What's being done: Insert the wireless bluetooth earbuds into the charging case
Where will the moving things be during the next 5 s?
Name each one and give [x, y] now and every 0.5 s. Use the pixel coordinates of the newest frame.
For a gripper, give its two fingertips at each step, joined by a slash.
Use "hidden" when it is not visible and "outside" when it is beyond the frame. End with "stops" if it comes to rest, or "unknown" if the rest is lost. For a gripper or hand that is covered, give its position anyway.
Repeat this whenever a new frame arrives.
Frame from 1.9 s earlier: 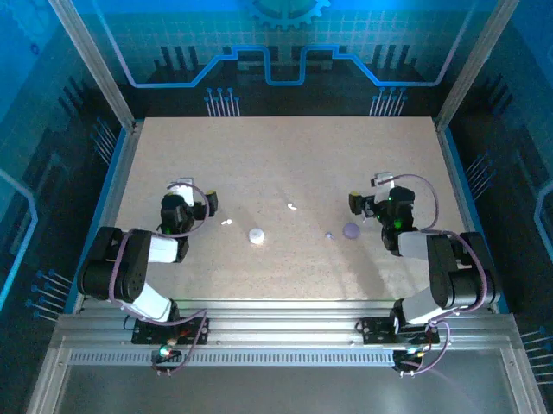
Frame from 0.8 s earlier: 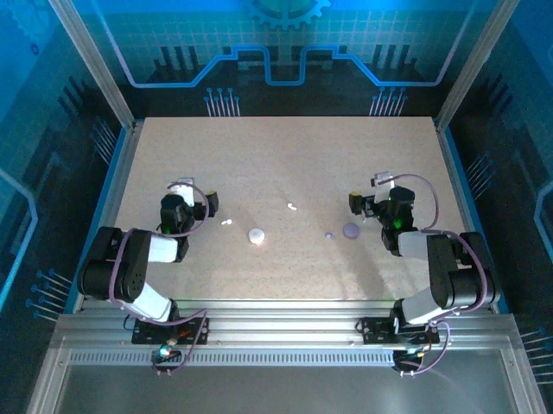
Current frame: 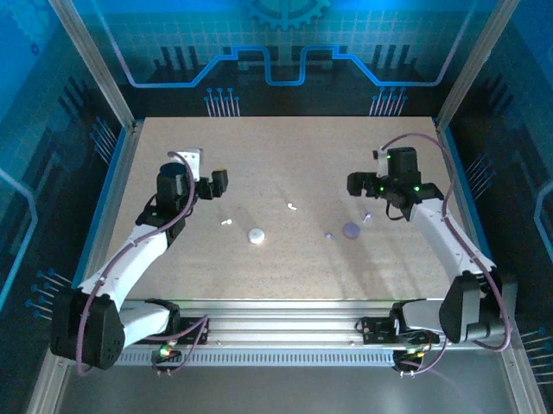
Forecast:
purple charging case: [351, 230] [351, 230] [351, 230] [351, 230] [351, 230] [351, 230] [339, 210] [313, 213] [295, 218] [294, 216] [293, 214]
robot's left gripper: [192, 169]/[221, 171] [207, 191]/[235, 195] [209, 193]/[238, 198] [209, 194]/[238, 198] [211, 193]/[240, 198] [213, 193]/[242, 198] [220, 188]/[247, 193] [242, 184]/[264, 195] [268, 200]/[282, 216] [280, 207]/[292, 217] [278, 200]/[291, 209]
robot's right gripper: [353, 181]/[383, 182] [349, 228]/[372, 230] [346, 229]/[367, 230] [344, 231]/[363, 232] [343, 231]/[359, 232] [344, 231]/[358, 232] [335, 209]/[348, 206] [313, 216]/[321, 204] [289, 223]/[292, 208] [289, 212]/[293, 197] [289, 212]/[294, 197]

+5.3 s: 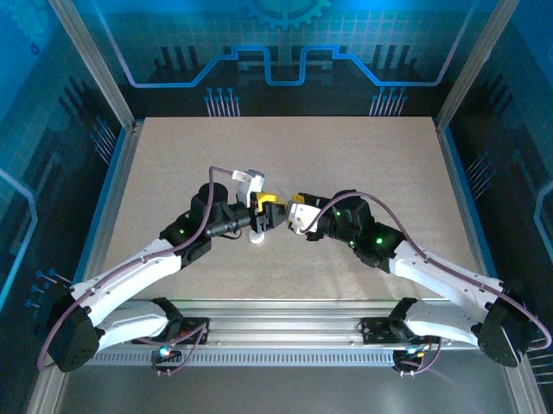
purple charging case: [292, 213] [292, 213] [292, 213] [292, 214] [294, 218] [296, 223] [297, 225] [297, 227] [298, 229] [299, 233] [296, 236]
robot's left gripper: [278, 199]/[289, 206] [282, 202]/[291, 208] [285, 204]/[294, 210] [289, 207]/[293, 210] [289, 209]/[291, 212] [293, 216]/[294, 221] [295, 220]/[295, 227] [295, 222]/[295, 229] [287, 216]/[289, 239] [289, 227]/[290, 249] [289, 230]/[290, 249]
robot's right gripper: [289, 215]/[294, 201] [289, 215]/[293, 201] [289, 216]/[293, 201] [287, 219]/[293, 199] [313, 221]/[322, 195] [312, 233]/[313, 213] [304, 229]/[301, 216] [302, 227]/[301, 224] [308, 228]/[307, 225] [303, 235]/[303, 232] [299, 237]/[299, 233]

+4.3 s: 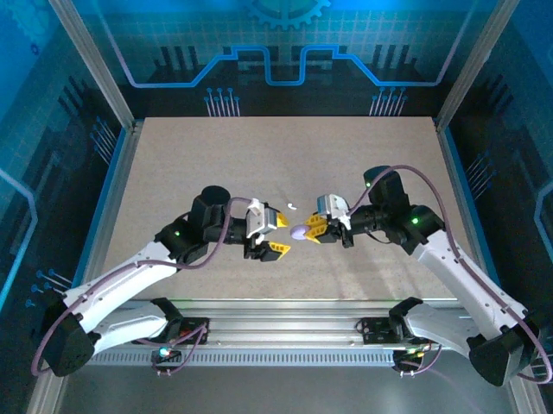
purple charging case: [301, 232] [297, 235] [294, 237] [291, 235] [289, 235] [289, 234] [289, 233] stops
robot's right gripper: [307, 232]/[307, 228] [299, 237]/[299, 234] [299, 237]/[298, 234] [297, 235]/[297, 232] [296, 236]/[295, 232] [295, 234]/[295, 231] [295, 234]/[295, 230] [295, 235]/[294, 229] [295, 235]/[294, 217] stops

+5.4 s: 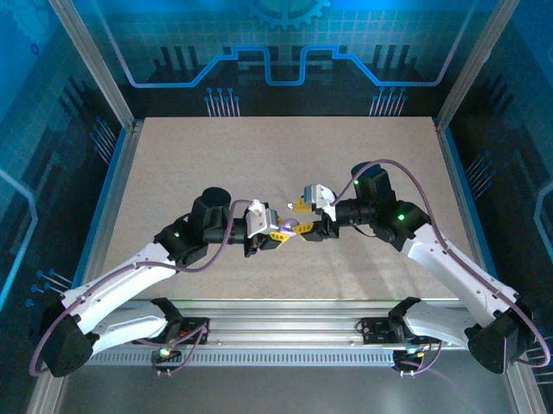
purple charging case: [289, 228] [289, 227] [286, 226] [282, 223] [279, 222] [270, 226] [266, 229] stops
robot's left gripper: [287, 230]/[288, 236] [287, 230]/[288, 237] [286, 228]/[287, 234] [282, 228]/[284, 233] [280, 225]/[282, 231] [271, 229]/[273, 235] [267, 232]/[269, 238] stops
robot's right gripper: [294, 228]/[295, 211] [294, 221]/[295, 204] [296, 219]/[298, 199] [308, 214]/[318, 198] [324, 233]/[335, 222] [323, 230]/[333, 223] [324, 234]/[333, 228] [325, 236]/[334, 231] stops

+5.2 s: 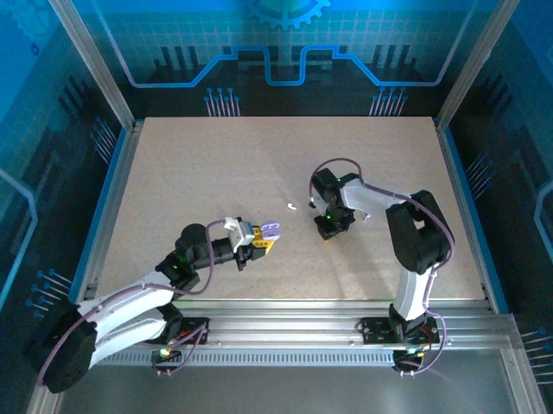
robot's right gripper: [327, 236]/[332, 233] [324, 220]/[331, 217] [328, 236]/[336, 229] [324, 237]/[332, 230] [326, 237]/[331, 231] [326, 237]/[332, 231] [327, 237]/[331, 233] [331, 237]/[336, 232] stops

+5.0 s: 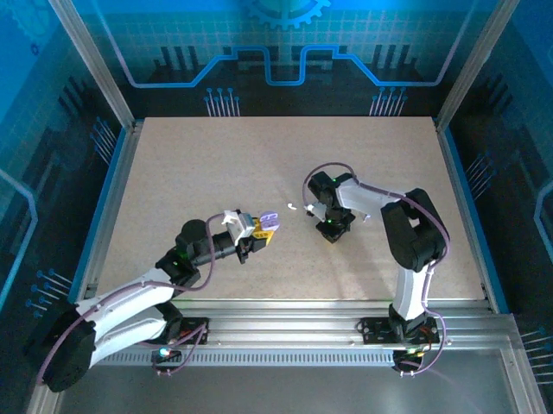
purple charging case: [270, 222] [282, 224] [296, 216] [298, 214] [296, 213] [295, 213] [295, 212] [294, 211] stops
purple earbud: hidden hidden hidden [311, 212] [302, 210] [298, 211] stops
robot's left gripper: [269, 225]/[272, 231] [281, 228]/[284, 232] [296, 221]/[299, 226] [298, 217]/[301, 222] [299, 217]/[302, 222] [299, 216]/[302, 221] [299, 215]/[302, 220] [299, 214]/[301, 219] stops
robot's right gripper: [333, 239]/[336, 236] [331, 218]/[334, 215] [325, 209]/[328, 206] [312, 211]/[315, 208] [303, 210]/[306, 207] [299, 212]/[301, 209] [299, 208]/[302, 206] [298, 210]/[300, 207] [295, 213]/[299, 207] [295, 215]/[303, 204] [305, 213]/[313, 203]

